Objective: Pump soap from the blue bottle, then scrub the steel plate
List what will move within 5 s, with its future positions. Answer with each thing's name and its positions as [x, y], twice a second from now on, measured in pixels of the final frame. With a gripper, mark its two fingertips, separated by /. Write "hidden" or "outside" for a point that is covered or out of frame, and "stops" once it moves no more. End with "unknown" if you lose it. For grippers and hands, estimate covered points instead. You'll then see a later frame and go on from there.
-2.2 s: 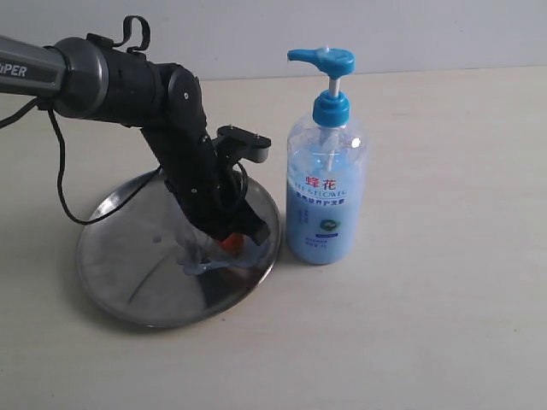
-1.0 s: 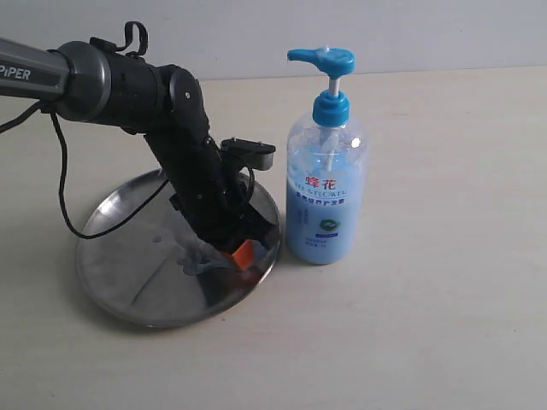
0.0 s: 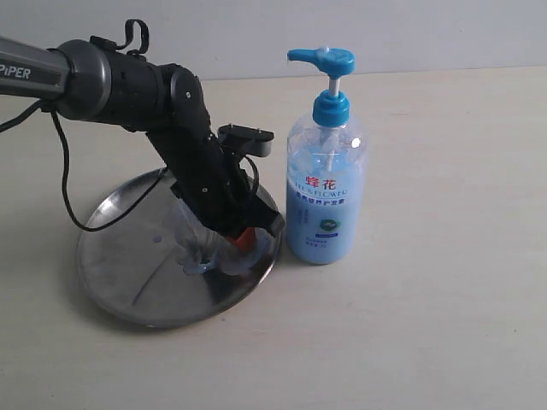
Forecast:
left gripper: [247, 251]/[252, 248] [229, 255]/[234, 251] [240, 258]/[246, 255] [240, 247]/[245, 244] [230, 247]/[235, 244] [218, 251]/[224, 249] [229, 253]/[234, 250] [233, 226]/[238, 223] [210, 233]/[215, 231] [205, 231]/[210, 229] [211, 216]/[216, 214]

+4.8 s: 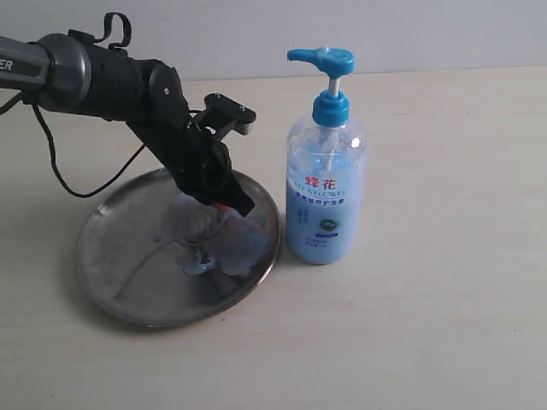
left gripper: [224, 211]/[229, 209] [211, 213]/[216, 211] [228, 199]/[233, 196] [216, 223]/[221, 221] [217, 230]/[222, 227] [223, 215]/[228, 211] [215, 222]/[220, 218] [220, 227]/[225, 223] [228, 209]/[233, 206] [216, 221]/[221, 218] [197, 250]/[202, 247]

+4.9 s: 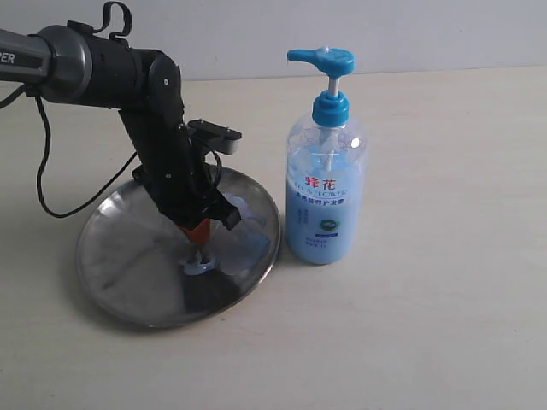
left gripper: [200, 247]/[205, 244] [184, 264]/[189, 260] [195, 272]/[200, 268] [220, 259]/[225, 256] [215, 241]/[220, 239] [218, 214]/[223, 212] [227, 224]/[232, 221] [224, 252]/[230, 249] [225, 246]/[231, 243] [215, 220]/[220, 217] [202, 215]/[208, 212]

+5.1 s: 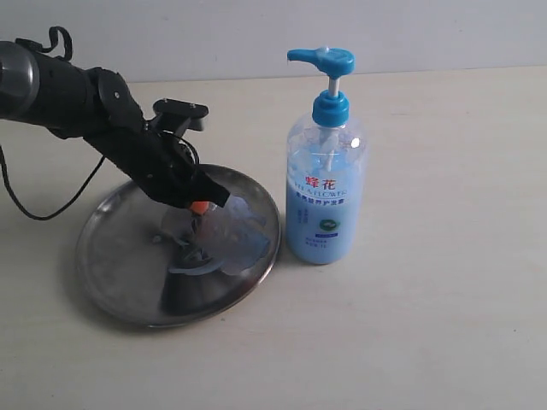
left gripper: [200, 214]/[205, 211] [228, 241]/[233, 238] [232, 222]/[237, 220] [228, 205]/[233, 202] [238, 235]/[244, 232] [248, 262]/[254, 258] [231, 235]/[237, 232] [207, 218]/[212, 215] outside outside outside

